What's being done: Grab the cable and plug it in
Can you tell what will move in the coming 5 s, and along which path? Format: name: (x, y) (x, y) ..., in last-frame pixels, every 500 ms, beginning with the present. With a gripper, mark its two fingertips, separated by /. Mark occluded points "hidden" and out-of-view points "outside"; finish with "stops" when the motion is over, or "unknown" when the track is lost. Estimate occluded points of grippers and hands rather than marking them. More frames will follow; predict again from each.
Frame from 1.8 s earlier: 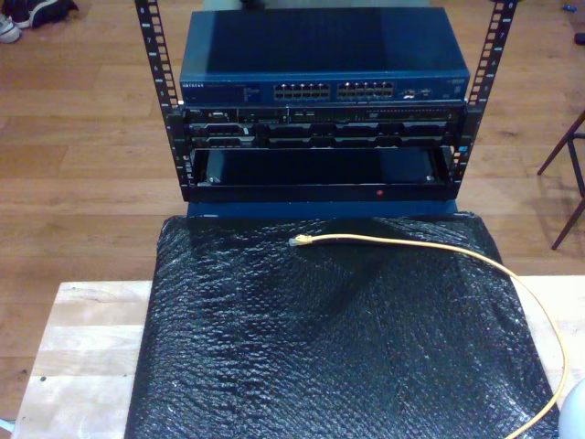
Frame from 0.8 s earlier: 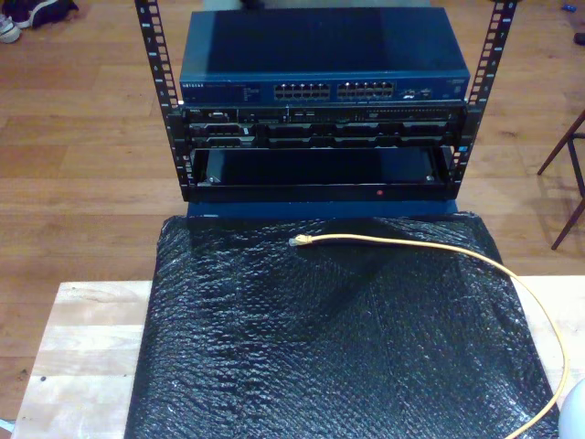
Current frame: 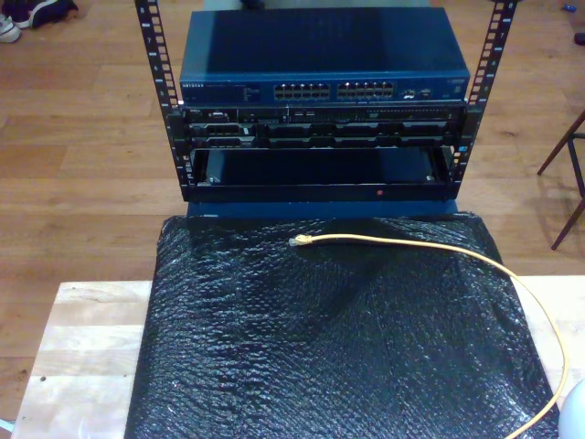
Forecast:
robot's left gripper: outside outside outside outside outside outside (44, 420)/outside (77, 404)/outside (96, 377)/(74, 437) (100, 375)/(84, 432) (116, 382)/(101, 437)
robot's right gripper: outside outside outside outside outside outside outside outside outside outside (524, 155)/(528, 110)

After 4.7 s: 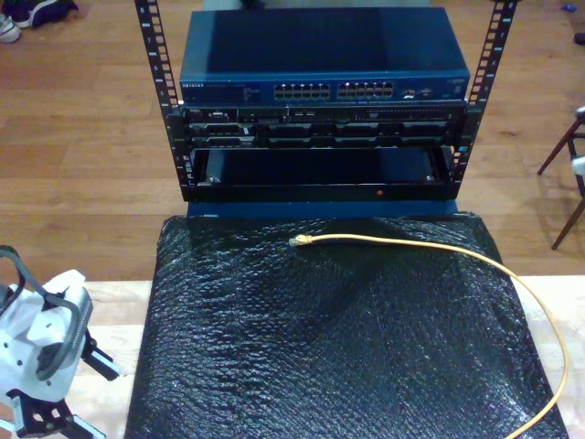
robot's right gripper: outside (493, 162)/(495, 117) (420, 176)/(417, 133) (367, 228)/(362, 187) (334, 256)/(331, 214) (323, 256)/(321, 219) (319, 249)/(316, 216) (327, 246)/(325, 219) (325, 245)/(323, 222) (324, 246)/(322, 225) (321, 247)/(319, 230)

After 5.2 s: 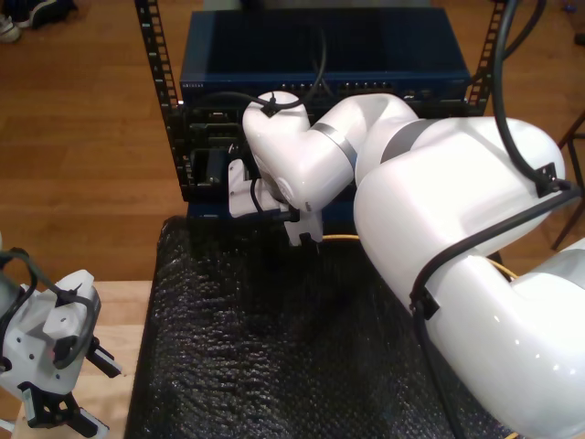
yellow ethernet cable: (494, 264) (493, 263) (492, 262) (501, 272) (498, 281) (487, 287) (476, 292) (472, 296) stops
robot's left gripper: (111, 375)/(98, 428) (111, 375)/(98, 428) (113, 378)/(100, 430) (134, 354)/(120, 407) (222, 300)/(209, 354) (281, 265)/(275, 314) (309, 221)/(305, 271) (325, 211)/(323, 256) (333, 216)/(330, 255) (339, 215)/(337, 242) (333, 221)/(332, 237)
robot's right gripper: (321, 246)/(319, 232) (320, 243)/(319, 237) (321, 220)/(321, 214) (334, 222)/(334, 215) (387, 220)/(387, 213) (395, 214)/(395, 208) (375, 223)/(375, 216) (369, 227)/(369, 221) stops

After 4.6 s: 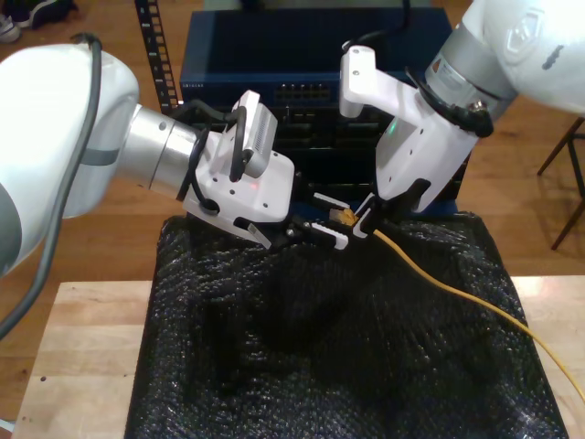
yellow ethernet cable: (472, 297) (471, 298) (470, 298) (469, 298) (470, 298) (469, 298) (469, 298) (469, 300) (469, 301) (467, 305) (458, 300)
robot's left gripper: (339, 215)/(337, 242) (332, 222)/(331, 236) (340, 219)/(339, 233) (332, 217)/(332, 227) (331, 212)/(331, 221) (327, 211)/(327, 219) (330, 216)/(329, 223) (330, 217)/(329, 223) (330, 219)/(330, 224) (324, 217)/(323, 222) (282, 200)/(280, 204)
robot's right gripper: (367, 229)/(367, 222) (367, 230)/(367, 223) (366, 228)/(366, 222) (362, 228)/(362, 221) (363, 228)/(363, 221) (363, 228)/(363, 221) (362, 228)/(362, 221) (362, 230)/(362, 223) (372, 244)/(366, 200) (380, 230)/(367, 171) (389, 206)/(367, 132)

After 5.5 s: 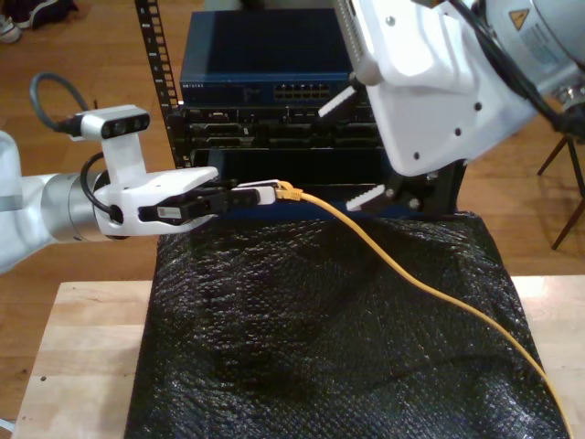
yellow ethernet cable: (450, 298) (439, 291) (426, 289) (422, 285) (420, 279) (420, 273) (420, 272) (419, 273) (419, 273) (429, 270) (469, 267)
robot's left gripper: (271, 199)/(268, 202) (258, 188)/(253, 190) (246, 179)/(240, 180) (244, 180)/(238, 181) (242, 181)/(235, 182) (241, 182)/(234, 182) (241, 182)/(234, 182) (241, 182)/(234, 182) (241, 182)/(234, 182) (245, 183)/(218, 183) (257, 176)/(203, 176)
robot's right gripper: (360, 201)/(335, 115) (311, 213)/(279, 123) (288, 200)/(261, 110) (282, 186)/(266, 126) (273, 178)/(263, 137) (271, 176)/(263, 144) (270, 174)/(263, 147) (265, 172)/(260, 151) (264, 173)/(260, 156) (263, 171)/(261, 159) (268, 158)/(266, 146)

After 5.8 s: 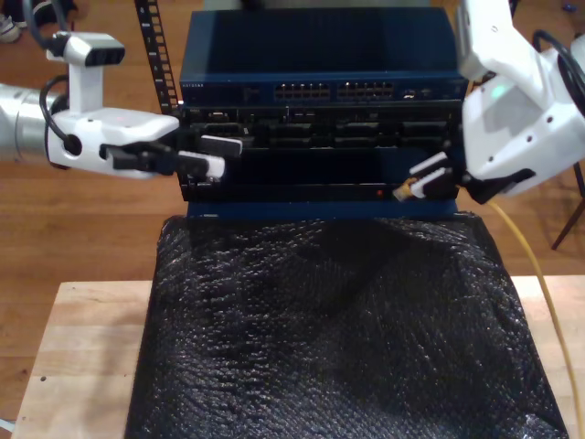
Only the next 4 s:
yellow ethernet cable: (533, 262) (527, 265) (522, 268) (516, 272) (515, 277) (515, 280) stops
robot's left gripper: (232, 154)/(214, 168) (187, 191)/(168, 231) (100, 241)/(70, 293) (2, 343)/outside outside outside outside outside outside
robot's right gripper: (426, 190)/(426, 182) (444, 235)/(444, 228) (441, 248)/(441, 242) (442, 254)/(442, 248) (440, 260)/(440, 255) (440, 263)/(440, 258) stops

